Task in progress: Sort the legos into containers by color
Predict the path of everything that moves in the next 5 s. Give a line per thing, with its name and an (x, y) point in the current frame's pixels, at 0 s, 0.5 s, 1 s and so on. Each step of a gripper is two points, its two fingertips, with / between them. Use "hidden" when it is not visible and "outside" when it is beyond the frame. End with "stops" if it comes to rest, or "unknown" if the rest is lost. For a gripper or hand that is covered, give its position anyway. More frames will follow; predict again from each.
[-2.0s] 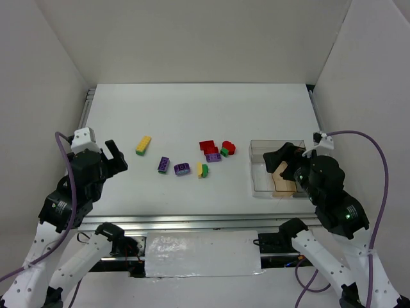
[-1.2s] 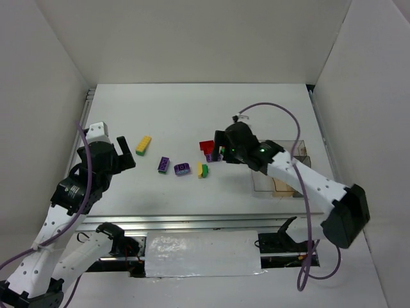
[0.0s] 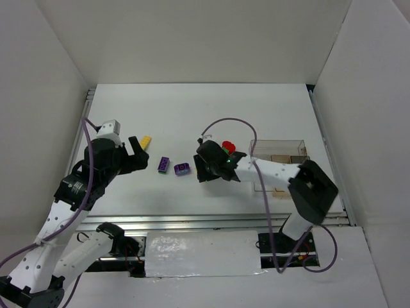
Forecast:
yellow curved brick: hidden (201, 169) (201, 171) (202, 174) (202, 181) (201, 185) (189, 180) (171, 174) (169, 173) (173, 172) (186, 173)
small green curved brick: hidden hidden hidden hidden (208, 184) (208, 185) (221, 171) hidden hidden (257, 166) hidden
robot's left gripper: (125, 158)/(148, 154) (192, 167)/(203, 163) (199, 165)/(206, 163) (204, 167)/(209, 166) (202, 172)/(203, 176) (204, 177)/(204, 181) (190, 172)/(192, 177) (167, 162)/(173, 164) (165, 163)/(172, 166) (169, 162)/(176, 164) (189, 160)/(195, 163)
robot's right gripper: (198, 177)/(208, 174) (198, 173)/(208, 169) (199, 173)/(209, 170) (196, 175)/(215, 169) (214, 179)/(221, 168) (205, 190)/(205, 185) (218, 173)/(220, 169) (258, 146)/(264, 150) (263, 157)/(270, 161) (258, 158)/(274, 167) (217, 179)/(226, 173)

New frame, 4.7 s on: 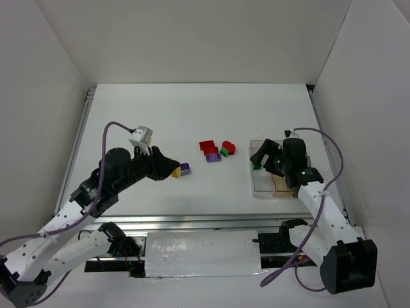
yellow curved brick: (176, 171) (195, 175) (205, 171) (230, 162) (274, 157) (280, 173) stops
robot's left gripper: (172, 160)/(179, 162) (201, 167)/(204, 169) (205, 168)/(206, 171) (162, 153)/(180, 150) (142, 160)/(162, 156) (151, 165)/(172, 163) (167, 166)/(187, 167) (196, 158)/(216, 157) (201, 161)/(221, 160) stops
robot's right gripper: (251, 159)/(267, 166) (206, 186)/(210, 174) (197, 183)/(197, 179) (225, 154)/(231, 155) (274, 163)/(278, 170) (274, 162)/(283, 177) (270, 152)/(283, 166) (265, 153)/(279, 164) (261, 155)/(275, 165) (260, 156)/(273, 165) (258, 157)/(271, 165)

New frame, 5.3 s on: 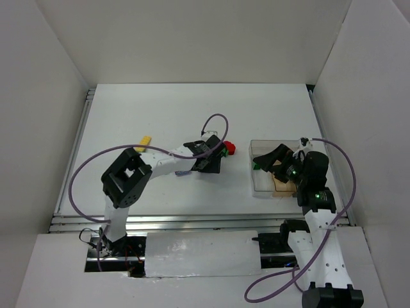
purple curved brick: hidden (227, 183) (223, 183) hidden (265, 146) (270, 150) hidden hidden hidden hidden (271, 151)
purple rectangular brick: hidden (163, 164) (163, 164) (163, 164) hidden (163, 164) (163, 164) (163, 164) (162, 163) (165, 159) (189, 159)
flat green rectangular brick: hidden hidden hidden hidden hidden (163, 167) (163, 167) (163, 167) (162, 165) (166, 161) (194, 160)
robot's left gripper: (200, 168)/(215, 170) (216, 174)/(228, 185) (224, 176)/(233, 190) (219, 170)/(232, 187) (171, 151)/(194, 150) (148, 157)/(170, 153) (151, 160)/(172, 156) (153, 166)/(168, 163) (158, 163)/(165, 161) (156, 153)/(163, 151) (185, 155)/(189, 157)
robot's right gripper: (254, 159)/(267, 167) (243, 162)/(255, 169) (226, 176)/(235, 179) (223, 176)/(226, 177) (259, 141)/(263, 144) (267, 138)/(279, 148) (256, 133)/(272, 143) (243, 141)/(261, 147) (240, 144)/(257, 149) (231, 151)/(245, 154) (208, 176)/(211, 168)

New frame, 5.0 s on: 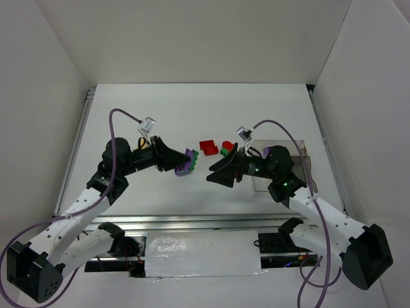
purple rectangular brick: (189, 159) (193, 166) (188, 162) (183, 158) (183, 159) (212, 150) (242, 140) (256, 141) (255, 153) stops
flat green rectangular brick: (194, 160) (199, 167) (206, 163) (234, 160) (264, 169) (263, 174) (262, 179) stops
robot's left gripper: (186, 156)/(189, 157) (192, 163)/(193, 165) (186, 158)/(189, 160) (179, 156)/(183, 158) (180, 156)/(185, 158) (189, 154)/(194, 155) (240, 135)/(245, 137) (265, 134)/(269, 136) (254, 139)/(267, 144) (187, 128)/(208, 126) (170, 162)/(191, 160)
robot's right gripper: (207, 176)/(209, 168) (194, 173)/(196, 166) (196, 170)/(197, 166) (246, 149)/(252, 152) (262, 162)/(272, 169) (255, 160)/(269, 169) (269, 150)/(283, 157) (263, 157)/(277, 163) (263, 158)/(277, 163) (252, 161)/(267, 167) (251, 162)/(265, 166)

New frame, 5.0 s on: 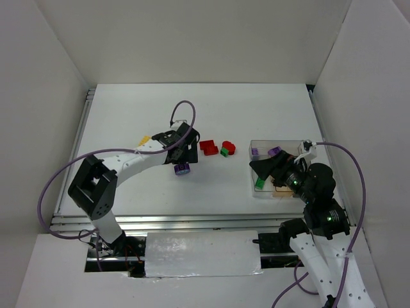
dark purple rounded brick: (182, 169) (182, 169) hidden hidden hidden (268, 150) hidden hidden hidden hidden (268, 150)
robot's left gripper: (170, 161)/(191, 159) (173, 170)/(188, 169) (190, 160)/(204, 160) (254, 127)/(265, 129) (256, 142)/(272, 145) (224, 125)/(245, 124) (148, 157)/(172, 155) (144, 172)/(168, 171) (140, 174)/(163, 172) stops
robot's right gripper: (251, 162)/(265, 166) (250, 163)/(263, 167) (251, 162)/(265, 166) (269, 158)/(285, 164) (270, 161)/(285, 167) (258, 161)/(274, 169) (230, 140)/(251, 145) (212, 144)/(231, 138) (198, 144)/(217, 140) (199, 147)/(213, 145) (238, 131)/(253, 135)

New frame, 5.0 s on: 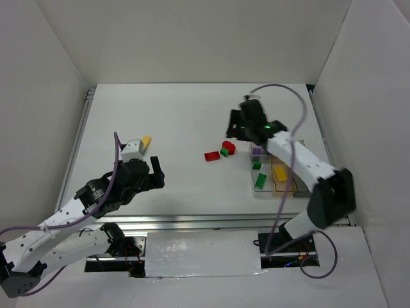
red brick: hidden hidden (304, 166) (300, 180) stops
flat red brick: (212, 156) (212, 156) (212, 156) (212, 156) (212, 156) (212, 156) (212, 156) (207, 154) (244, 138) hidden (298, 166)
robot's left gripper: (140, 176)/(163, 174) (142, 176)/(165, 174) (146, 176)/(168, 175) (149, 176)/(171, 176) (123, 166)/(147, 158) (119, 167)/(144, 162) (123, 166)/(147, 162) stops
robot's right gripper: (228, 134)/(244, 136) (308, 157)/(315, 172) (304, 161)/(311, 176) (300, 155)/(309, 175) (203, 124)/(225, 126) (197, 154)/(217, 150) (203, 159)/(223, 155) (200, 157)/(215, 154) (211, 152)/(226, 152) (299, 159)/(308, 172) (301, 161)/(310, 180)

